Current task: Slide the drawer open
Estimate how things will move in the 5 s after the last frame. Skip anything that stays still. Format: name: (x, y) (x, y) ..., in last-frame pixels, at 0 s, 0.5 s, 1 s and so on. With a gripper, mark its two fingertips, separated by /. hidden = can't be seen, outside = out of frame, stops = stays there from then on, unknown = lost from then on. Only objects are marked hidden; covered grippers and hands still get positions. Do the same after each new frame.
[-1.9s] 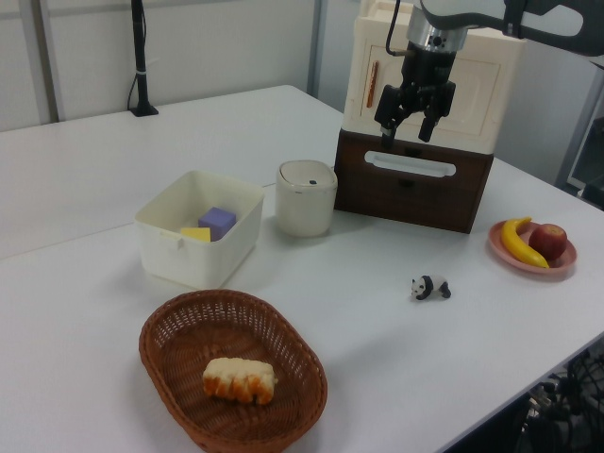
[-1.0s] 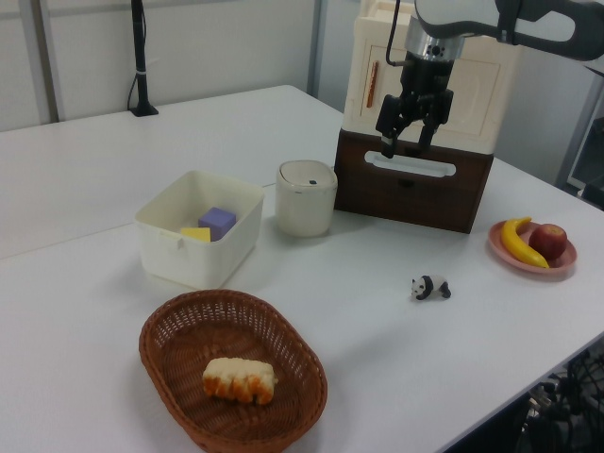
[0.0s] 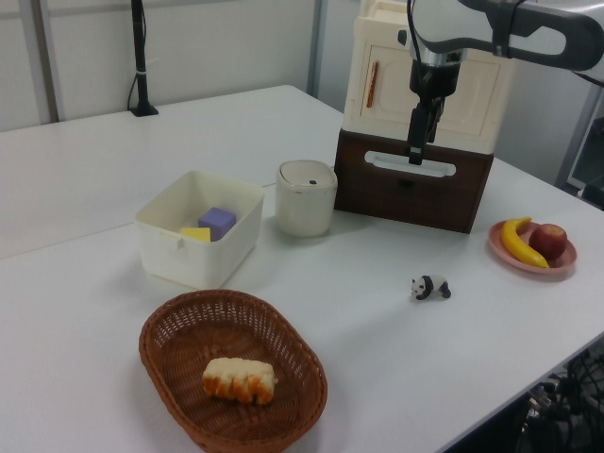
gripper: (427, 142)/(411, 161) (428, 141)/(415, 162) (428, 141)/(418, 162) (428, 141)/(418, 162) (428, 141)/(418, 162) (406, 143)/(402, 169) (395, 151)/(391, 177) (395, 150)/(391, 175) (402, 141)/(396, 167) (398, 136)/(391, 163) (393, 139)/(386, 166)

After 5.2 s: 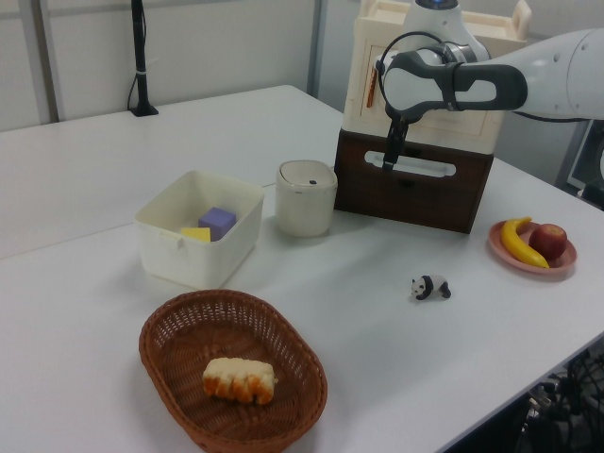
gripper: (395, 140)/(388, 167) (407, 142)/(399, 168) (415, 145)/(406, 171) (415, 150)/(407, 176) (418, 151)/(410, 176) (422, 150)/(413, 176) (422, 154)/(414, 180) (421, 160)/(413, 186) (416, 163)/(409, 189) stops

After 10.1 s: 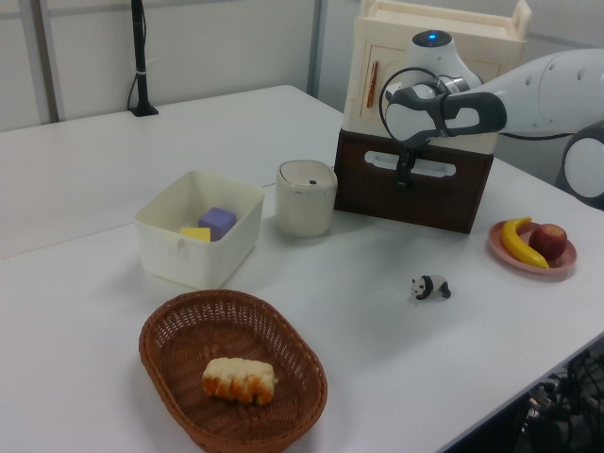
gripper: (409, 166)/(402, 186) (410, 162)/(402, 181) (409, 165)/(403, 180) stops

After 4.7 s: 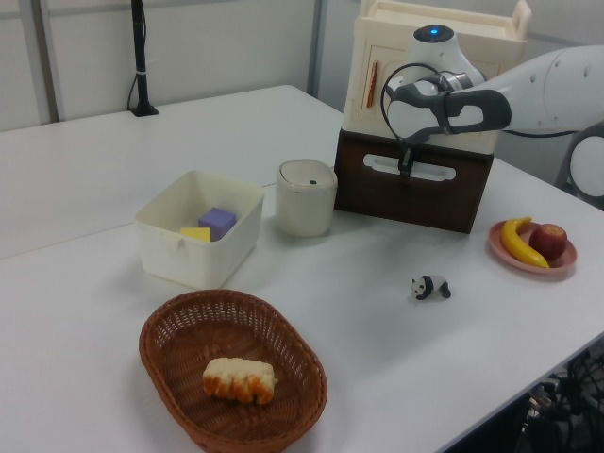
brown drawer with white handle: (412, 168) (412, 170) (412, 172) (411, 176) (410, 179) stops
gripper: (407, 171)/(405, 175) (406, 175)/(405, 179) (405, 178)/(404, 182) (405, 184)/(404, 188) (404, 187)/(404, 191) (402, 191)/(401, 194) (401, 190)/(400, 195) (400, 187)/(398, 194) (409, 175)/(405, 183) (391, 168)/(363, 189) (391, 160)/(357, 176)

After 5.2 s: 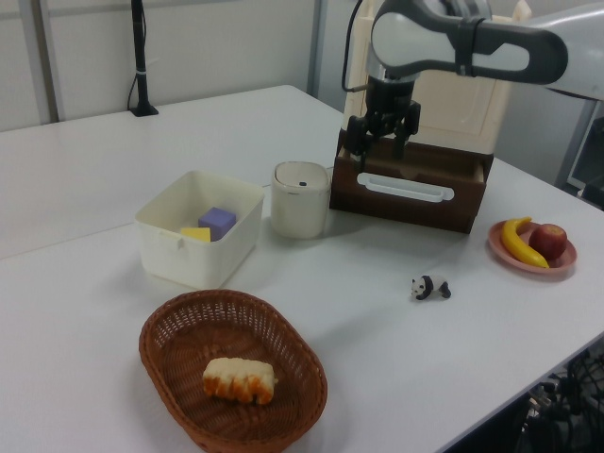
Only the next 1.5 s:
gripper: (395, 157)/(360, 170) (419, 146)/(382, 153) (423, 143)/(386, 148) (426, 142)/(388, 145)

